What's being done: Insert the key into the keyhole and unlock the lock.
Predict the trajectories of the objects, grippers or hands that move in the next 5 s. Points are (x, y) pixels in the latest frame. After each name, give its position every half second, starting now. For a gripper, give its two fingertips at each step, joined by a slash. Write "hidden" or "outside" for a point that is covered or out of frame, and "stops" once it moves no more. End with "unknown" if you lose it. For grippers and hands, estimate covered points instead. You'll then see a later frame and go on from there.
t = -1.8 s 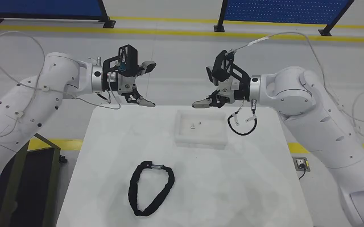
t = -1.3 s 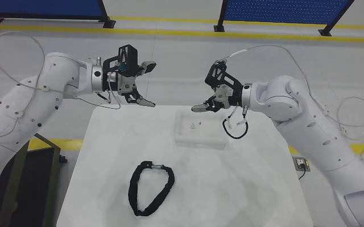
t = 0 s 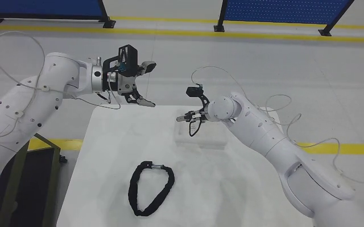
white plastic tray: (201, 129) (201, 129) (201, 129) (201, 129) (200, 129) (199, 128) (199, 128) (201, 131) (212, 133) (203, 128) (204, 128)
robot's right gripper: (176, 120)/(199, 117) (176, 120)/(199, 117) (176, 126)/(201, 122) (180, 129)/(198, 125) (187, 128)/(192, 127) (191, 126)/(191, 126) (193, 124)/(193, 124) (194, 126)/(194, 126) (205, 129)/(205, 129) (199, 118)/(199, 117) (196, 128)/(196, 128)

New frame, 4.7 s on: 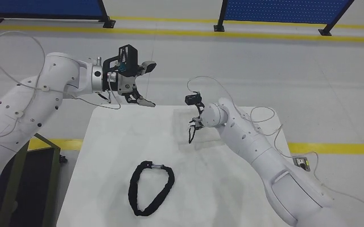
white plastic tray: (199, 126) (206, 129) (202, 122) (202, 122) (202, 122) (200, 123) (198, 124) (197, 123) (197, 120) (200, 125) (202, 129)
robot's left gripper: (154, 63)/(156, 106) (154, 63)/(156, 106) (154, 63)/(156, 106) (154, 63)/(156, 106) (154, 78)/(157, 116) (163, 94)/(168, 126) (166, 96)/(171, 127) (171, 108)/(177, 138) (167, 108)/(175, 136) (165, 105)/(174, 132) (158, 104)/(164, 132)
robot's right gripper: (192, 125)/(192, 125) (199, 128)/(200, 127) (195, 121)/(195, 121) (194, 122)/(195, 122) (194, 122)/(195, 122) (191, 124)/(192, 124) (190, 123)/(191, 123) (188, 122)/(189, 123) (188, 123)/(189, 123) (189, 123)/(190, 123) (193, 131)/(193, 131)

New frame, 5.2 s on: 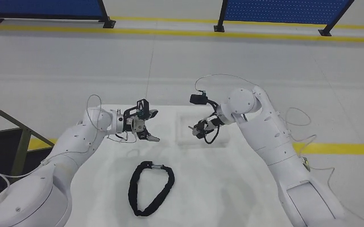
black chain lock: (151, 188) (151, 188) (151, 188) (151, 188) (151, 188) (151, 188) (151, 188) (154, 182) (160, 171) (165, 166) (169, 164)
small metal key: (192, 128) (191, 135) (191, 135) (191, 135) (191, 135) (191, 135) (191, 135) (191, 135) (185, 147) (185, 162) (189, 168)
robot's left gripper: (156, 111)/(160, 140) (155, 133)/(152, 166) (151, 140)/(147, 174) (151, 143)/(148, 175) (155, 149)/(151, 182) (158, 152)/(152, 182) (159, 165)/(159, 165) (163, 156)/(163, 156) (167, 150)/(167, 150) stops
robot's right gripper: (193, 134)/(193, 134) (192, 142)/(192, 141) (192, 142)/(192, 141) (192, 142)/(192, 141) (192, 142)/(192, 141) (192, 142)/(192, 141) (192, 142)/(192, 141) (192, 142)/(192, 141) (183, 156)/(184, 155) (189, 169)/(189, 168) (189, 169)/(189, 169)

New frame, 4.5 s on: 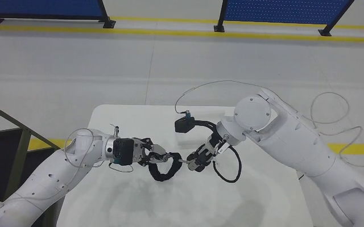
black chain lock: (165, 166) (169, 164) (173, 163) (175, 163) (176, 163) stops
small metal key: (185, 162) (189, 168) (192, 175) (193, 175) (191, 171) (190, 166) (191, 164) (191, 163) (193, 162) (192, 163) (190, 162)
robot's left gripper: (168, 152)/(168, 153) (168, 152)/(168, 153) (175, 149)/(175, 150) (188, 156)/(188, 156) (189, 154)/(189, 154) (188, 155)/(188, 156) (188, 155)/(188, 156) (185, 153)/(185, 154) (187, 156)/(187, 157) stops
robot's right gripper: (189, 169)/(189, 168) (189, 169)/(189, 169) (195, 178)/(195, 178) (195, 180)/(195, 179) (194, 177)/(194, 177) (193, 174)/(193, 173) (193, 174)/(193, 173) (192, 172)/(193, 172) (197, 169)/(198, 169) (196, 171)/(197, 170) (193, 170)/(193, 169)

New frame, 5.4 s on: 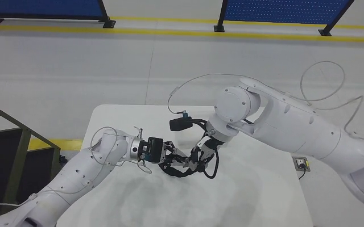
small metal key: (188, 162) (186, 158) (187, 155) (189, 155) (189, 155) (189, 155) (189, 156) (190, 157) (193, 158) stops
robot's left gripper: (189, 156)/(188, 157) (182, 147)/(182, 148) (185, 150)/(185, 151) (185, 149)/(185, 150) (185, 151)/(185, 151) (185, 151)/(185, 151) (184, 150)/(184, 150) (187, 151)/(187, 152) stops
robot's right gripper: (191, 169)/(191, 169) (186, 169)/(186, 169) (189, 162)/(190, 162) (192, 161)/(193, 161) (193, 162)/(193, 162) (191, 162)/(191, 161) (193, 164)/(193, 163) (193, 164)/(194, 164) (196, 163)/(197, 162) stops

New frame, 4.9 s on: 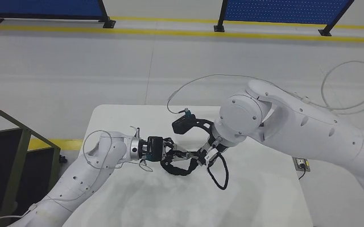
black chain lock: (180, 163) (180, 163) (180, 163) (180, 163) (178, 163) (178, 161) (178, 160) (177, 159) (176, 158) (175, 155) (175, 155)
small metal key: (195, 157) (194, 157) (194, 156) (193, 156) (190, 154) (189, 153) (189, 152) (187, 150) (185, 147) (185, 141) (185, 140)
robot's left gripper: (189, 150)/(189, 151) (189, 150)/(189, 151) (189, 151)/(189, 151) (189, 153)/(189, 153) (186, 150)/(186, 150) (185, 147)/(185, 147) (185, 148)/(185, 148) (185, 149)/(185, 149) (183, 143)/(183, 144) (177, 139)/(177, 139) (178, 140)/(179, 140)
robot's right gripper: (199, 164)/(199, 163) (198, 163)/(199, 163) (199, 161)/(200, 160) (196, 159)/(196, 158) (193, 162)/(194, 161) (193, 165)/(193, 164) (194, 162)/(194, 162) (192, 160)/(192, 160) (178, 172)/(201, 147) (190, 170)/(213, 137) (190, 171)/(204, 131)

